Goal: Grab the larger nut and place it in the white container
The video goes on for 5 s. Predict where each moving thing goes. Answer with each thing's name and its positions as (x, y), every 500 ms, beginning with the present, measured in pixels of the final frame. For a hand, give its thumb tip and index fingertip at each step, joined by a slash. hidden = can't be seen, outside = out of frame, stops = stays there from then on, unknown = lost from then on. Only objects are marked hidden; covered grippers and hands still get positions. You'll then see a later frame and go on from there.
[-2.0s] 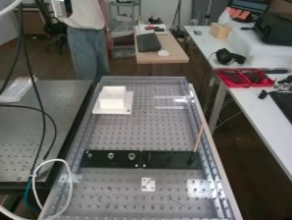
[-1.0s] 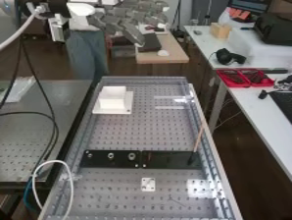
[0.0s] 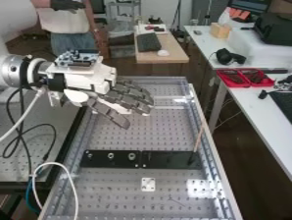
five-fingered robot hand: (128, 89)/(151, 95) (126, 114)/(149, 127) (124, 135)/(150, 144) (121, 142)/(147, 150) (117, 149)/(144, 155) (118, 147)/(146, 151) (117, 151)/(144, 154) (117, 151)/(146, 155) (117, 152)/(146, 155) (117, 152)/(146, 154) (116, 147)/(146, 146)
human hand, in black glove on the left: (76, 11)/(85, 6) (76, 23)/(87, 19) (77, 30)/(86, 26) (76, 33)/(85, 30) (76, 37)/(85, 34) (76, 38)/(85, 35) (78, 38)/(87, 36) (78, 39)/(88, 37) (78, 39)/(87, 37) (78, 39)/(87, 37) (78, 34)/(88, 32)
human hand, bare on the right: (97, 42)/(100, 46) (88, 40)/(91, 45) (87, 41)/(90, 46) (86, 42)/(89, 46) stops

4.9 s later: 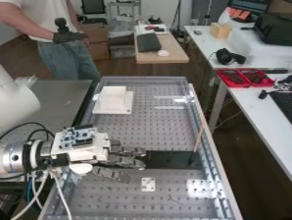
five-fingered robot hand: (116, 151)/(146, 152) (117, 129)/(146, 124) (114, 97)/(142, 85) (115, 93)/(141, 80) (115, 90)/(140, 77) (116, 89)/(139, 76) (116, 87)/(138, 75) (116, 90)/(138, 80) (117, 91)/(139, 82) (111, 75)/(143, 60) (101, 61)/(141, 45)
human hand, in black glove on the left: (78, 38)/(88, 35) (78, 22)/(88, 19) (80, 18)/(88, 13) (81, 18)/(89, 13) (82, 19)/(91, 14) (83, 20)/(92, 16) (84, 21)/(93, 18) (84, 21)/(93, 19) (79, 11)/(86, 8) outside outside

